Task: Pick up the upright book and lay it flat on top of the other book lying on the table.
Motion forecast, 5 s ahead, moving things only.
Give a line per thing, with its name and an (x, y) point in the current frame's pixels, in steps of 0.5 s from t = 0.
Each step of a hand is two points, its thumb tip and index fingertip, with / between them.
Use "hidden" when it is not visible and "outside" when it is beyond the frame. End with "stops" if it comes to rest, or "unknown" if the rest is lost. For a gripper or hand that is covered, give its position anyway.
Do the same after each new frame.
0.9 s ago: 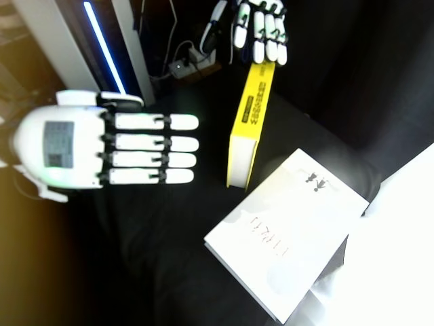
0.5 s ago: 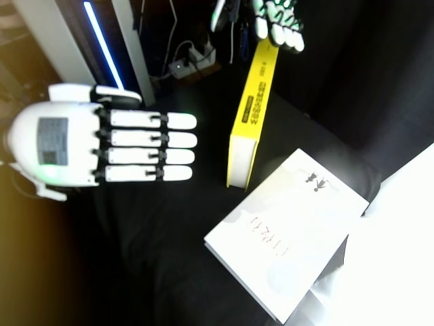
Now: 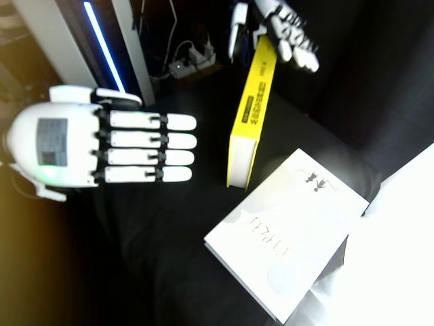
yellow book: (251, 114) (241, 110) (225, 94) (218, 93) (212, 92) (207, 92) (212, 104) (220, 109) (240, 134) (260, 159) (279, 177)
left white robot hand: (141, 103)/(196, 123) (142, 104)/(196, 121) (138, 91)/(194, 105) (150, 93)/(197, 102) (162, 94)/(200, 99) (169, 96)/(201, 98) (173, 100)/(205, 104) (181, 83)/(217, 81) (212, 110)/(250, 107) (243, 137)/(283, 134) (255, 174)/(296, 176)
right white robot hand: (231, 60)/(287, 60) (242, 62)/(269, 85) (234, 35)/(262, 63) (229, 31)/(254, 57) (224, 26)/(246, 52) (220, 22)/(246, 37) (217, 26)/(274, 2) (232, 31)/(290, 13) (235, 37)/(291, 22) (238, 43)/(292, 31) (241, 48)/(293, 35)

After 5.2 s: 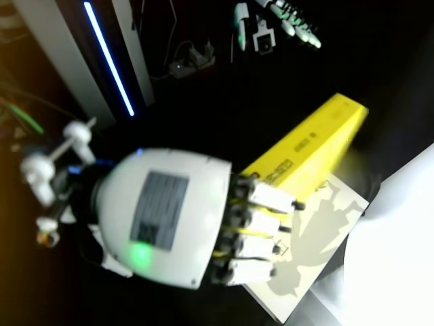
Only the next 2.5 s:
yellow book: (287, 181) (284, 186) (326, 195) (327, 209) (323, 224) (321, 231)
left white robot hand: (248, 200)/(288, 209) (243, 184)/(280, 190) (238, 184)/(295, 217) (204, 123)/(270, 145) (166, 55)/(241, 62) (148, 20)/(226, 20)
right white robot hand: (243, 50)/(293, 35) (243, 51)/(295, 37) (244, 50)/(296, 36) (246, 48)/(300, 33) (247, 46)/(303, 29) (248, 45)/(305, 27)

